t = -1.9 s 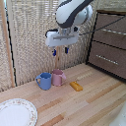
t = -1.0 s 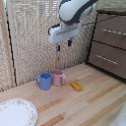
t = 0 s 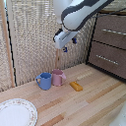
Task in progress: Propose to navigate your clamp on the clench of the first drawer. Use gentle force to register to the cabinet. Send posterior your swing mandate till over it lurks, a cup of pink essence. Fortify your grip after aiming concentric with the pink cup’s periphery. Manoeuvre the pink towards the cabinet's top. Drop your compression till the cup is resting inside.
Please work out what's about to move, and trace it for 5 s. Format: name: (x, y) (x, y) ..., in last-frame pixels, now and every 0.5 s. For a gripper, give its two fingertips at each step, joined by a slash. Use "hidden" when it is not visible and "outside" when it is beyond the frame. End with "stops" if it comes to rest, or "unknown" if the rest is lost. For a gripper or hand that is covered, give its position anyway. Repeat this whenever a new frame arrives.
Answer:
gripper: (74, 43)/(67, 50) (74, 39)/(67, 47) (71, 33)/(65, 43) (72, 32)/(67, 42) (74, 32)/(71, 43) (79, 28)/(75, 40) (85, 25)/(81, 37) (95, 26)/(91, 38) (105, 27)/(101, 39) (114, 27)/(110, 39) (115, 29)/(111, 39)

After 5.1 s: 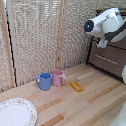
brown drawer with metal handle: (114, 31) (114, 31) (110, 33) (106, 36) stops
gripper: (115, 30)/(112, 38) (113, 32)/(112, 33) (106, 34)/(105, 36) (96, 38)/(96, 39) (94, 34)/(93, 40) (91, 30)/(87, 42) (88, 35)/(84, 46) (87, 38)/(81, 49) (85, 44)/(78, 53) (81, 47)/(73, 56) (75, 53)/(68, 60)

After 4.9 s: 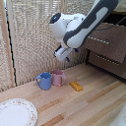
pink cup: (58, 77) (58, 77) (58, 77) (58, 77) (58, 77) (58, 77) (57, 76) (61, 71) (64, 64) (66, 55) (69, 45)
blue cup: (45, 81) (45, 81) (45, 81) (44, 79) (44, 78) (44, 78) (42, 78) stops
gripper: (76, 52)/(69, 59) (70, 58)/(63, 64) (66, 64)/(58, 70) (64, 72)/(56, 77) (64, 71)/(57, 76) (62, 73)/(59, 75) (60, 73)/(60, 74) (64, 68)/(64, 68) (68, 59)/(67, 60) (68, 53)/(68, 53) (72, 43)/(72, 43)

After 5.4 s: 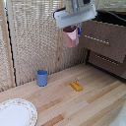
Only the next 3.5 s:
pink cup: (71, 36) (76, 24) (81, 12) (86, 7) (91, 1) (100, 0) (106, 4) hidden
gripper: (78, 34)/(77, 34) (83, 24)/(82, 25) (88, 9)/(88, 9) outside outside outside (113, 2)/(113, 2) (115, 14)/(115, 14)

